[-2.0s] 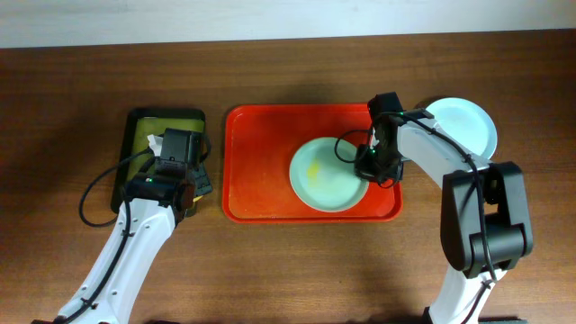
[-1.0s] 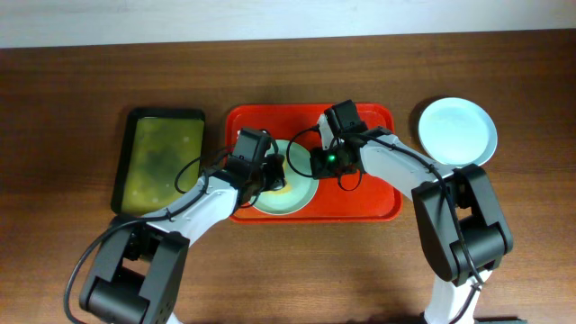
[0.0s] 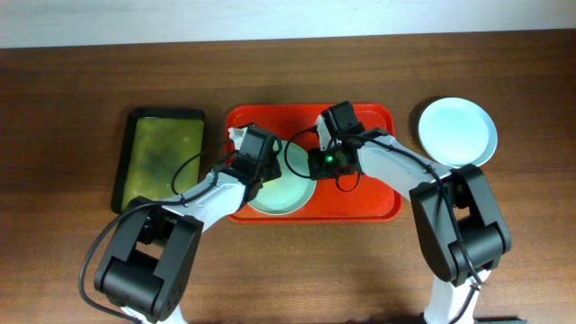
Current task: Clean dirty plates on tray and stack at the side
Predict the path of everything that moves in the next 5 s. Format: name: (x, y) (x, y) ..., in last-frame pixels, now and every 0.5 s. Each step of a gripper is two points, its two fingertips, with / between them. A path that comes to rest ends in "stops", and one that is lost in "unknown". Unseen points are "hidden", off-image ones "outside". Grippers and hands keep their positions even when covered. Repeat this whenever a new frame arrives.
pale green plate: (279, 177) (278, 178) (278, 179) (277, 180) (284, 170) (301, 143) (318, 117) (327, 111) (344, 129) (432, 129) (469, 129)
yellow and green sponge: (268, 172) (276, 174) hidden hidden (262, 187) (238, 183) (215, 179) (201, 176) stops
robot's left gripper: (264, 160)/(264, 160) (257, 149)/(257, 149) (258, 176)/(258, 176) (274, 177)/(274, 177) (239, 183)/(239, 183) (188, 167)/(188, 167) (193, 173)/(193, 173) stops
robot's right gripper: (313, 170)/(314, 170) (313, 170)/(313, 170) (312, 171)/(312, 171) (312, 171)/(312, 171) (312, 171)/(312, 171) (313, 171)/(313, 170) (349, 127)/(349, 127) (327, 79)/(327, 79) (381, 96)/(381, 96) (523, 134)/(523, 134) (499, 133)/(499, 133)

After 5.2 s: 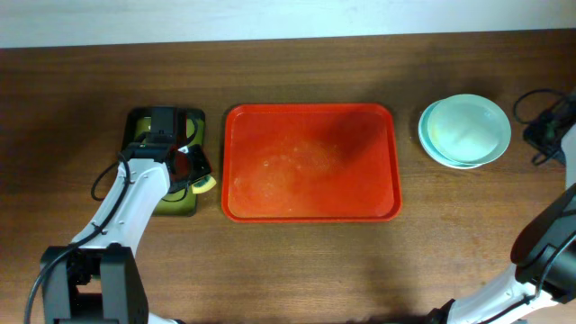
yellow and green sponge: (201, 176) (201, 176) (201, 176) (191, 176) (159, 174) (154, 171) stops
robot's left gripper: (196, 171)/(196, 171) (196, 171)/(196, 171) (196, 171)/(196, 171) (197, 170)/(197, 170) (148, 164)/(170, 143) (131, 246)/(174, 219) (141, 295)/(184, 266) stops
robot's right gripper: (545, 143)/(545, 143) (517, 144)/(517, 144) (465, 90)/(469, 92) (296, 153)/(331, 143) (296, 149)/(331, 139) (328, 176)/(375, 170) (343, 225)/(391, 211) (377, 208)/(420, 203) (404, 190)/(449, 188) (414, 193)/(462, 193) (416, 194)/(464, 193)

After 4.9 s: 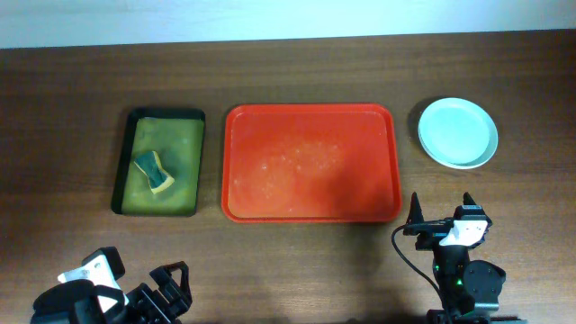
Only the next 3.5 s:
robot's left gripper: (141, 296)/(185, 267) (152, 256)/(202, 250) (160, 194)/(208, 201) (145, 205)/(196, 204) (139, 207)/(189, 203) stops

